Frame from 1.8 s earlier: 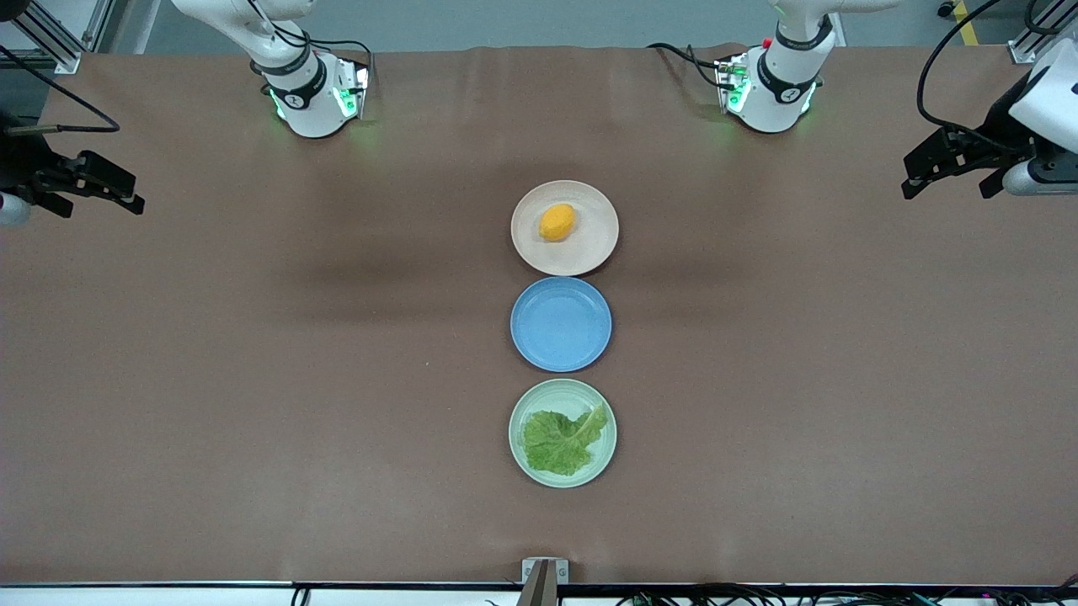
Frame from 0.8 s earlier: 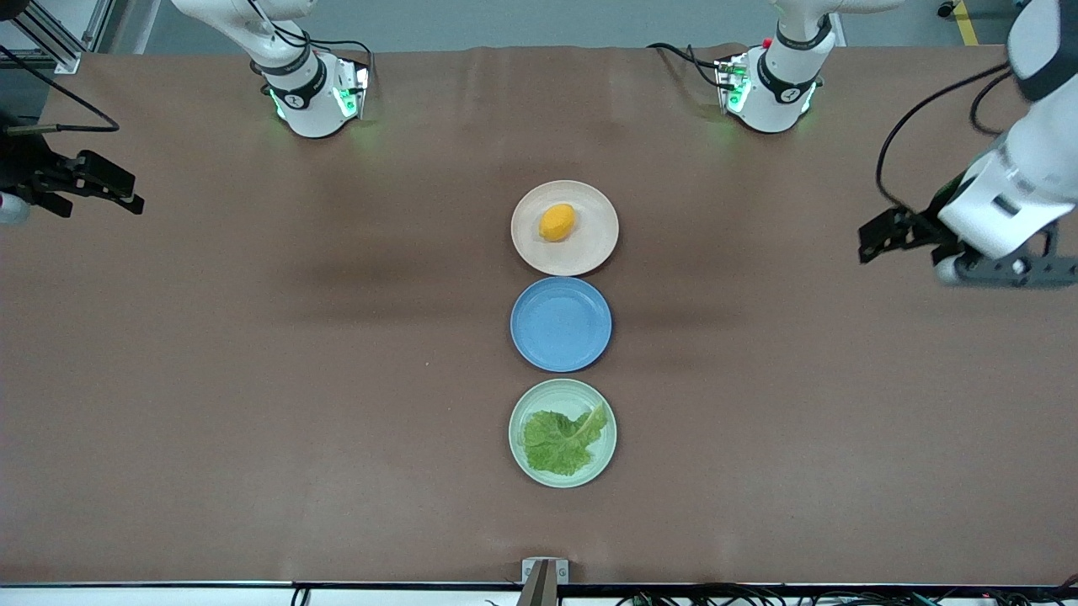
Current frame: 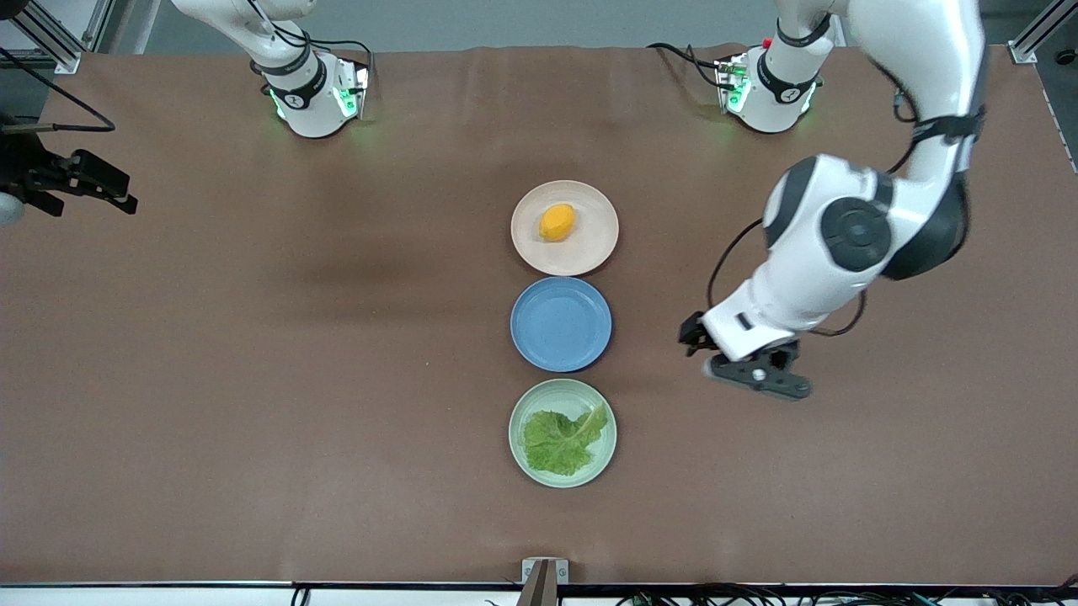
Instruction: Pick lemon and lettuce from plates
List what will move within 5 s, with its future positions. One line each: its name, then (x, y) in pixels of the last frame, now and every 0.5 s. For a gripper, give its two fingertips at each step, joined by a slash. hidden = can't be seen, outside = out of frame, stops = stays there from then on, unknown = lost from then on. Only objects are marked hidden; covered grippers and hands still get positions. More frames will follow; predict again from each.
yellow lemon: (558, 222) (558, 222) (558, 222) (558, 222) (557, 222) (557, 222) (556, 222) (556, 222) (546, 227) (500, 255) (416, 311)
green lettuce leaf: (563, 439) (563, 439) (563, 439) (563, 439) (563, 439) (562, 440) (561, 441) (561, 442) (572, 458) (636, 471) (753, 448)
robot's left gripper: (688, 353)/(744, 368) (605, 388)/(652, 407) (574, 409)/(607, 428) (572, 418)/(599, 437) (574, 423)/(594, 436) (575, 421)/(594, 435) (577, 423)/(591, 433) (581, 427)/(585, 430) (584, 438)/(586, 440) (648, 454)/(650, 455) (777, 416)/(780, 417)
robot's right gripper: (65, 210)/(133, 208) (84, 231)/(149, 229) (144, 252)/(202, 261) (326, 232)/(373, 257) (469, 216)/(505, 242) (516, 214)/(547, 241) (535, 202)/(565, 228) (545, 208)/(572, 231) (547, 216)/(566, 232) (501, 236)/(524, 253) (402, 301)/(431, 311)

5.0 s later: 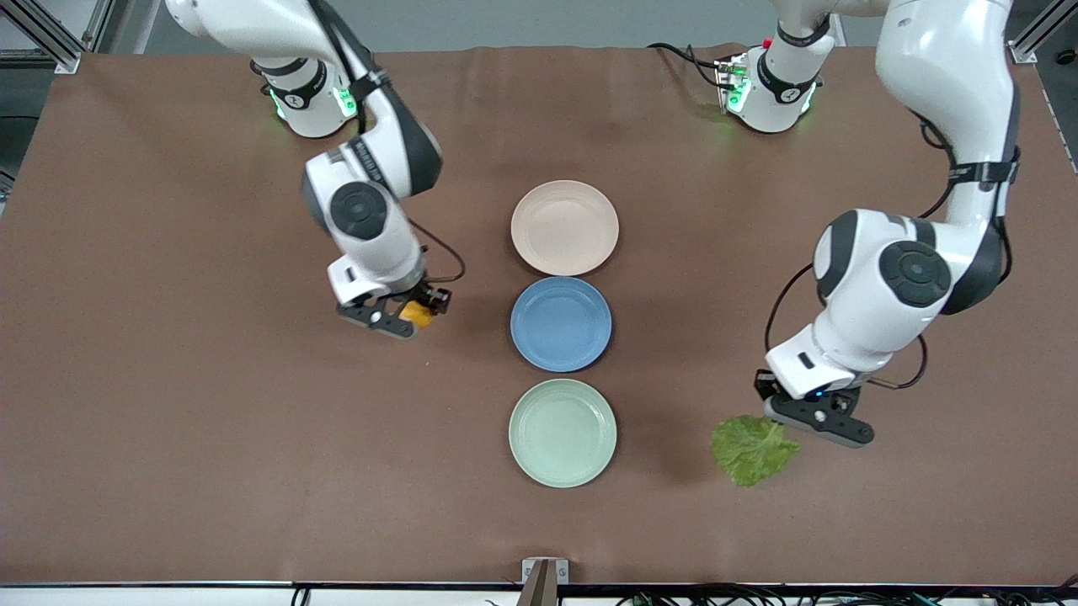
yellow lemon: (416, 311) (343, 345) (306, 361) (309, 354) (308, 347) stops
green lettuce leaf: (753, 448) (776, 400) (788, 372) (789, 368) stops
robot's left gripper: (777, 416)/(780, 417) (809, 360)/(811, 360) (804, 343)/(806, 344) (804, 342)/(809, 343) (809, 357)/(848, 364) (844, 355)/(901, 362) (877, 330)/(941, 335) (916, 318)/(988, 326) (940, 291)/(1014, 298) (943, 273)/(1019, 279) (947, 256)/(1023, 257)
robot's right gripper: (402, 301)/(431, 311) (302, 347)/(331, 349) (295, 356)/(323, 357) (294, 348)/(322, 349) (294, 341)/(321, 342) (264, 348)/(309, 349) (207, 355)/(257, 354) (141, 332)/(196, 333) (97, 319)/(156, 323) (90, 321)/(150, 324) (88, 290)/(150, 291)

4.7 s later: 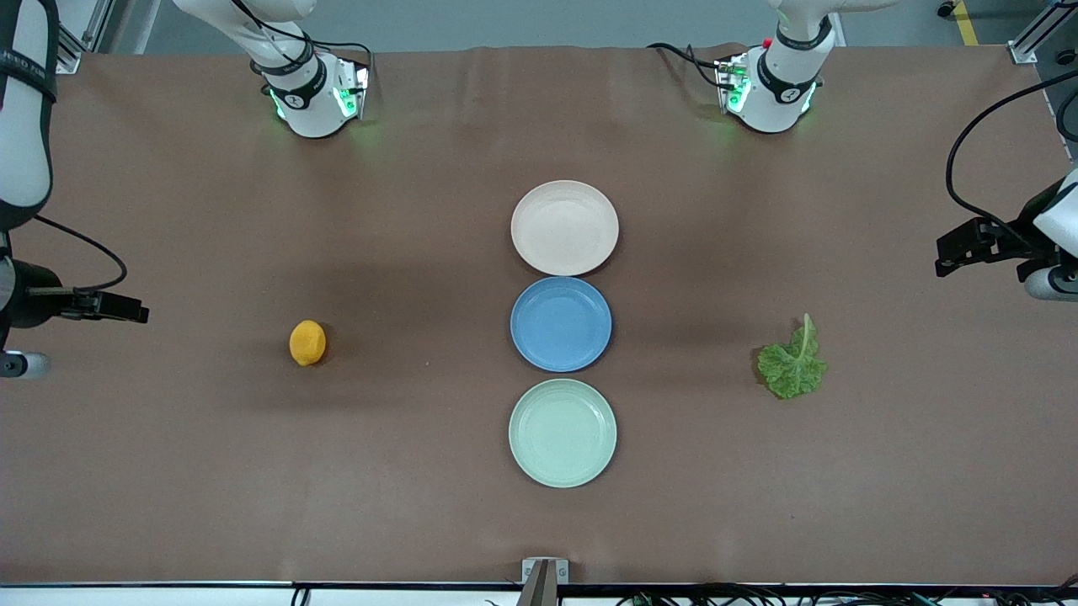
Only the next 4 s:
robot's left gripper: (941, 270)/(1016, 275) (947, 242)/(1023, 243) (942, 237)/(1017, 237) (926, 203)/(999, 205) (911, 184)/(982, 187) stops
robot's right gripper: (83, 313)/(144, 316) (96, 281)/(157, 282) (88, 255)/(149, 257) (69, 218)/(132, 219) stops

